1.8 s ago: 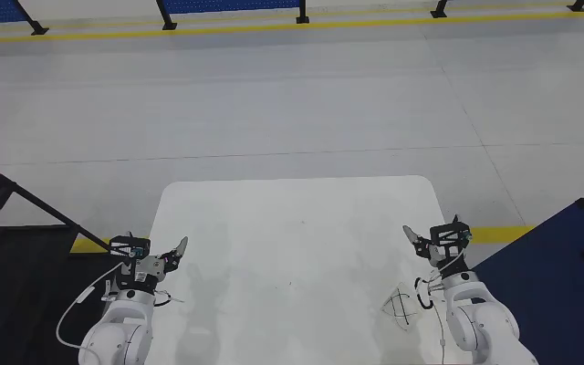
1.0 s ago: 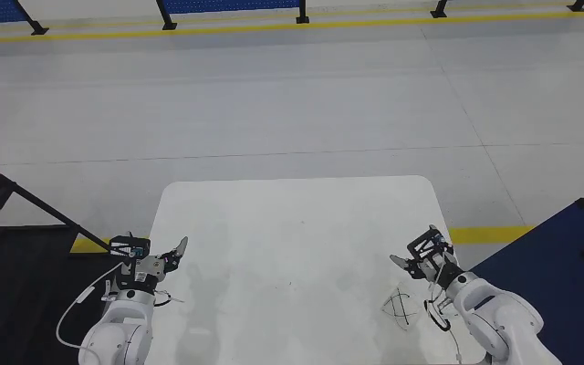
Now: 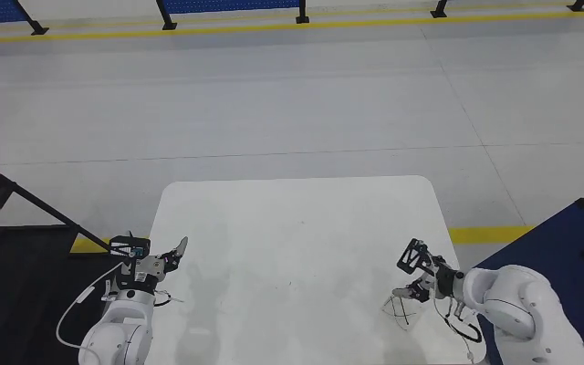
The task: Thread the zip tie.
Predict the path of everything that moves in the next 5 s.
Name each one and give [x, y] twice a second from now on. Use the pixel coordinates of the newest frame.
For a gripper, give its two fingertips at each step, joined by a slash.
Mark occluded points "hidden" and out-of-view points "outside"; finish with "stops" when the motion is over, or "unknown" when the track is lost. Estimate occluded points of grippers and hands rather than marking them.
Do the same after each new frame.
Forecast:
right gripper: [392, 292]/[418, 261] [389, 303]/[411, 276] [385, 313]/[404, 289] [382, 316]/[402, 294] [384, 311]/[403, 293] [384, 312]/[403, 295] [391, 312]/[405, 298] [396, 312]/[405, 301] [395, 313]/[405, 304] stops

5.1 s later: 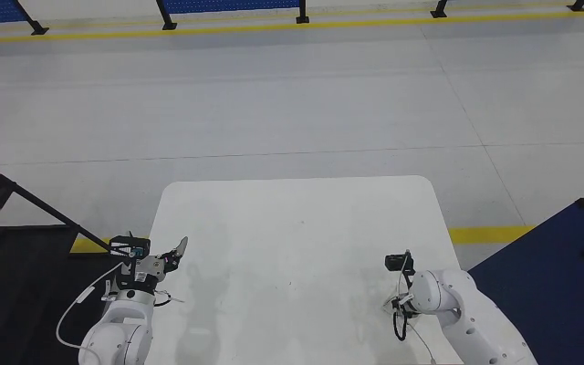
black zip tie: [402, 314] [402, 314] [402, 314] [402, 314] [403, 312] [406, 308] [413, 299] [412, 296] [404, 303] [402, 305] [391, 295]
right gripper: [397, 314]/[403, 308] [401, 315]/[404, 310] [401, 315]/[403, 311] [401, 315]/[403, 312] [402, 313]/[404, 311] [405, 309]/[407, 306] [411, 300]/[414, 298] [410, 295]/[412, 294] [403, 302]/[406, 300] [401, 303]/[403, 301] [391, 295]/[391, 293]

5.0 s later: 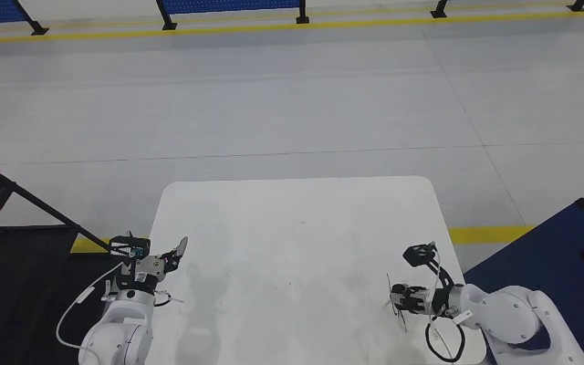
black zip tie: [391, 295] [379, 306] [370, 300] [364, 293] [361, 279] [360, 267] [374, 235] [361, 227] [355, 228] [350, 231] [348, 233]
left gripper: [130, 232]/[187, 237] [130, 232]/[187, 237] [160, 227]/[215, 241] [183, 226]/[236, 244] [211, 228]/[260, 254] [233, 230]/[281, 264] [263, 238]/[307, 282] [271, 236]/[316, 279] [275, 235]/[318, 281] [290, 237]/[326, 278] [299, 236]/[336, 279]
right gripper: [391, 295]/[391, 293] [378, 308]/[379, 305] [370, 302]/[371, 300] [364, 294]/[364, 292] [359, 278]/[361, 278] [358, 265]/[360, 268] [364, 235]/[367, 234] [355, 231]/[359, 229] [352, 232]/[355, 230] [348, 234]/[350, 233] [346, 235]/[349, 234]

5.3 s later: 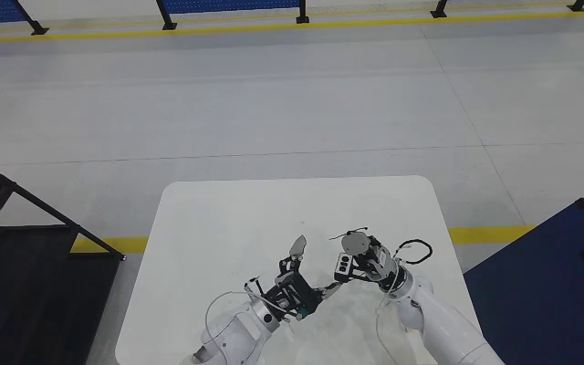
black zip tie: [348, 233] [348, 233] [348, 233] [349, 233] [349, 233] [348, 233] [348, 233] [338, 230] [326, 226] [311, 227] [297, 234]
left gripper: [303, 235]/[342, 282] [326, 237]/[348, 262] [334, 237]/[349, 255] [336, 239]/[346, 252] [336, 238]/[345, 251] [335, 237]/[340, 246] [335, 237]/[336, 241] [325, 233]/[325, 237] [313, 229]/[314, 232] [298, 229]/[299, 233] [285, 235]/[285, 239]
right gripper: [346, 235]/[349, 234] [346, 235]/[349, 234] [346, 235]/[349, 234] [347, 235]/[349, 234] [346, 235]/[349, 234] [346, 235]/[349, 234] [346, 235]/[349, 234] [344, 245]/[352, 228] [342, 257]/[355, 220] [340, 265]/[358, 215] [336, 268]/[356, 216]

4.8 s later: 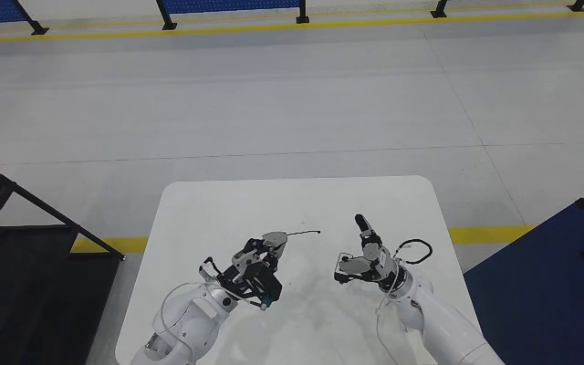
black zip tie: [299, 233] [295, 235] [296, 242] [296, 249] [296, 252] [302, 254] [307, 256] [311, 257] [312, 255] stops
left gripper: [287, 234]/[287, 237] [282, 237]/[283, 241] [283, 243]/[284, 247] [282, 248]/[284, 252] [283, 251]/[284, 255] [289, 253]/[290, 257] [294, 255]/[295, 259] [298, 256]/[299, 260] [297, 255]/[298, 260] [295, 253]/[298, 262] [284, 240]/[298, 272]
right gripper: [340, 265]/[358, 215] [328, 272]/[353, 218] [335, 275]/[347, 230] [346, 273]/[340, 241] [344, 269]/[337, 243] [338, 267]/[334, 243] [330, 263]/[328, 247] [327, 260]/[326, 251] [328, 258]/[328, 254] [330, 257]/[330, 254] [334, 256]/[334, 253]

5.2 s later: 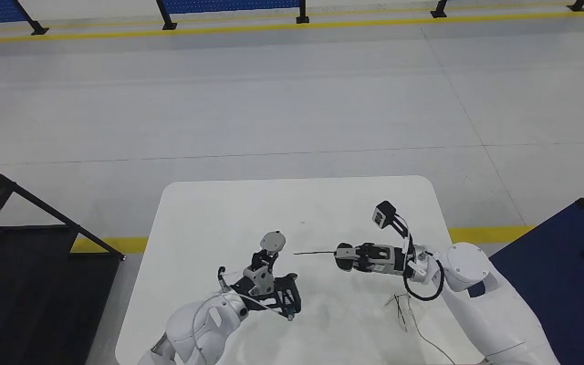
black zip tie: [316, 253] [317, 251] [317, 251] [316, 255] [312, 263] [309, 269] [306, 272] stops
left gripper: [280, 235]/[297, 276] [273, 236]/[297, 281] [254, 240]/[290, 276] [256, 245]/[287, 263] [266, 253]/[281, 253] [278, 260]/[287, 252] [288, 265]/[290, 249] [295, 268]/[294, 251] [302, 270]/[300, 257] [307, 271]/[305, 262] [310, 272]/[309, 266]
right gripper: [335, 255]/[335, 253] [335, 255]/[335, 252] [337, 256]/[337, 253] [335, 259]/[335, 257] [333, 266]/[333, 264] [330, 271]/[330, 269] [326, 273]/[325, 271] [323, 274]/[322, 272] stops

